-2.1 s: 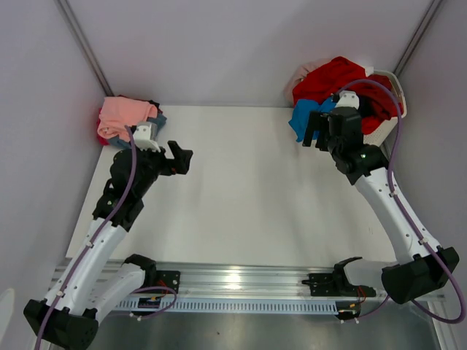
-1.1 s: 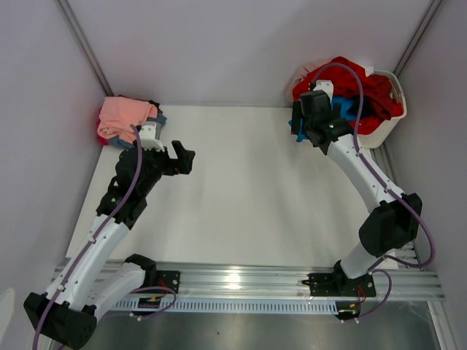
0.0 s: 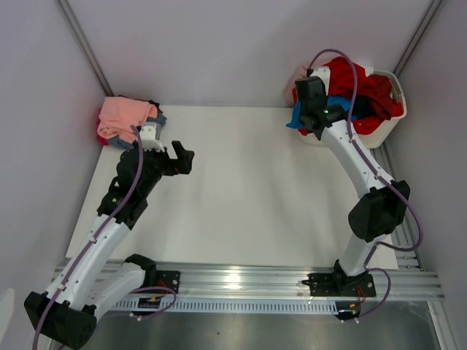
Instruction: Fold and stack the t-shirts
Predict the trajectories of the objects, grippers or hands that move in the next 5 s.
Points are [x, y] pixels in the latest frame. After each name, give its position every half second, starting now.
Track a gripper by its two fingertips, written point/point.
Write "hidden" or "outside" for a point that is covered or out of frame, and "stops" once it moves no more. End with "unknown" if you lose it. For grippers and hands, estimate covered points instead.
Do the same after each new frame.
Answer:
blue t-shirt: [321, 112] [322, 104] [310, 92] [292, 102] [239, 139] [206, 176] [244, 174] [339, 117] [187, 115] [213, 173] [221, 186]
robot's left gripper: [167, 151]/[193, 151] [169, 151]/[194, 152] [170, 151]/[195, 152] [170, 151]/[195, 152] [170, 151]/[195, 152] [163, 151]/[189, 150] [138, 155]/[165, 145] [129, 159]/[155, 146] [126, 161]/[151, 146] [128, 160]/[153, 146] [137, 164]/[162, 151]
robot's right gripper: [315, 114]/[315, 114] [320, 88]/[320, 88] [295, 59]/[295, 59] [266, 49]/[266, 49] [246, 40]/[246, 40] [192, 86]/[192, 86] [301, 87]/[301, 87] [276, 54]/[276, 54] [215, 57]/[215, 57] [270, 108]/[282, 107] [307, 145]/[329, 150]

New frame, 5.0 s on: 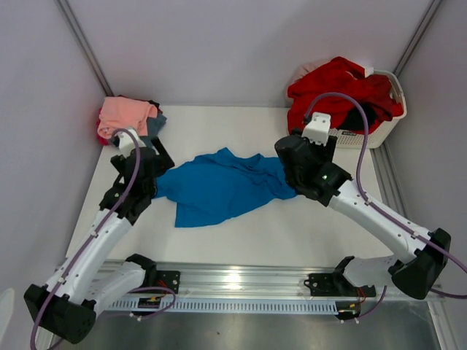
robot's left gripper: [138, 164]/[163, 152] [146, 175]/[168, 161] [158, 175]/[177, 162] [149, 182]/[167, 167] [152, 186]/[169, 171] [158, 183]/[176, 169] [153, 181]/[172, 169] [165, 174]/[165, 174] [164, 175]/[164, 175] [154, 169]/[154, 169] [154, 172]/[154, 172]
robot's right gripper: [306, 143]/[327, 148] [273, 149]/[292, 149] [252, 156]/[268, 155] [251, 173]/[266, 171] [251, 171]/[265, 169] [252, 170]/[265, 169] [251, 168]/[264, 167] [250, 168]/[263, 166] [254, 166]/[267, 165] [264, 164]/[276, 163] [262, 169]/[264, 169]

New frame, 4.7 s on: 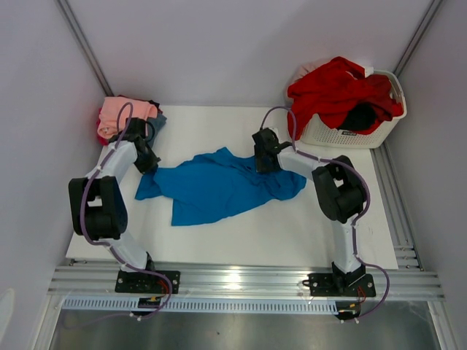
blue t-shirt: [220, 185] [218, 185] [221, 176] [229, 180] [237, 201] [242, 217] stops
robot's left gripper: [154, 171]/[154, 171] [153, 171]/[153, 171] [145, 160]/[145, 160] [145, 180]/[145, 180] [156, 212]/[156, 212] [155, 234]/[174, 221] [158, 218]/[176, 203] [155, 214]/[170, 198] [162, 222]/[176, 206] [171, 216]/[171, 216] [170, 206]/[170, 206]
robot's right gripper: [261, 169]/[272, 169] [263, 169]/[263, 169] [282, 141]/[282, 141] [314, 152]/[314, 152] [312, 200]/[312, 200] [301, 201]/[318, 203] [280, 180]/[296, 180] [263, 162]/[277, 162] [257, 168]/[270, 167] [259, 170]/[272, 169] [255, 166]/[267, 166]

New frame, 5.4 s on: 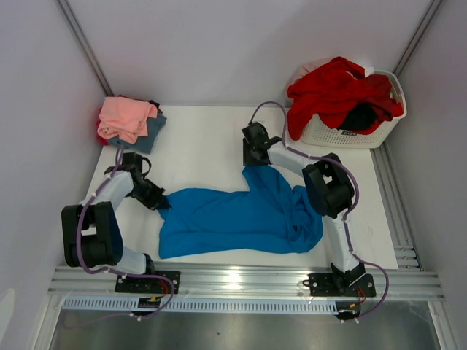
blue t-shirt: [242, 217] [241, 214] [235, 192] [230, 166] [231, 181] [229, 201] [229, 205] [229, 205] [229, 205] [231, 205] [237, 206]
robot's left gripper: [170, 207]/[170, 207] [167, 207]/[167, 207] [137, 171]/[137, 171] [127, 174]/[127, 174] [156, 207]/[156, 207] [171, 245]/[176, 243] [165, 247]/[177, 242] [167, 251]/[180, 247] [180, 254]/[194, 255] [183, 254]/[197, 254] [196, 255]/[210, 254]
robot's right gripper: [248, 163]/[256, 163] [256, 162]/[256, 162] [303, 112]/[303, 112] [336, 107]/[336, 107] [328, 126]/[328, 126] [326, 147]/[326, 147] [327, 148]/[327, 148] [332, 150]/[332, 150] [329, 151]/[329, 151] [338, 155]/[338, 155] [351, 158]/[351, 158]

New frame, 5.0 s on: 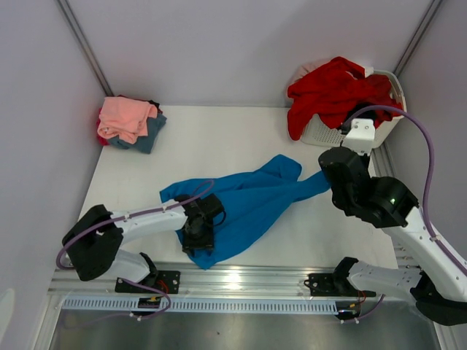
robot's left gripper: [195, 255]/[209, 254] [207, 260]/[207, 260] [195, 238]/[220, 235] [191, 249]/[208, 248] [196, 250]/[209, 249] [196, 260]/[207, 259] [198, 258]/[208, 257] [201, 263]/[210, 262] [202, 266]/[209, 266] [205, 266]/[205, 266] [210, 227]/[210, 227]
robot's right gripper: [350, 157]/[350, 157] [357, 157]/[357, 157] [351, 157]/[351, 157] [347, 157]/[347, 157] [343, 157]/[343, 157] [339, 158]/[339, 158] [337, 160]/[337, 160] [336, 160]/[336, 160] [337, 162]/[337, 162] [335, 162]/[335, 162] [338, 158]/[338, 158]

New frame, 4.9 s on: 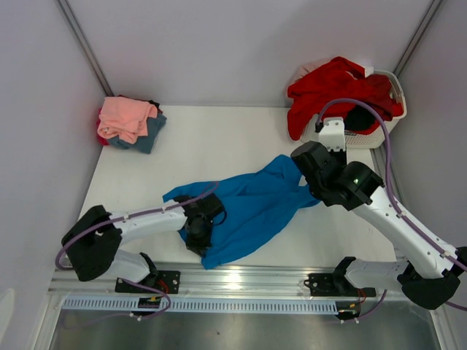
blue t-shirt: [239, 208] [243, 180] [249, 159] [250, 158] [248, 171] [245, 173] [268, 192] [246, 210] [232, 204] [225, 192] [223, 186]
robot's left gripper: [204, 255]/[204, 255] [179, 155]/[179, 155] [115, 117]/[115, 117] [127, 129]/[127, 129] [140, 139]/[140, 139] [127, 151]/[127, 151] [88, 191]/[88, 191] [81, 193]/[81, 193] [161, 157]/[161, 157] [159, 153]/[159, 153] [158, 154]/[158, 154]
robot's right gripper: [336, 161]/[336, 161] [353, 144]/[353, 144] [415, 106]/[415, 106] [401, 91]/[401, 91] [393, 95]/[393, 95] [394, 99]/[394, 99] outside [419, 117]/[419, 117] [314, 124]/[314, 124] [300, 123]/[300, 123] [302, 134]/[302, 134]

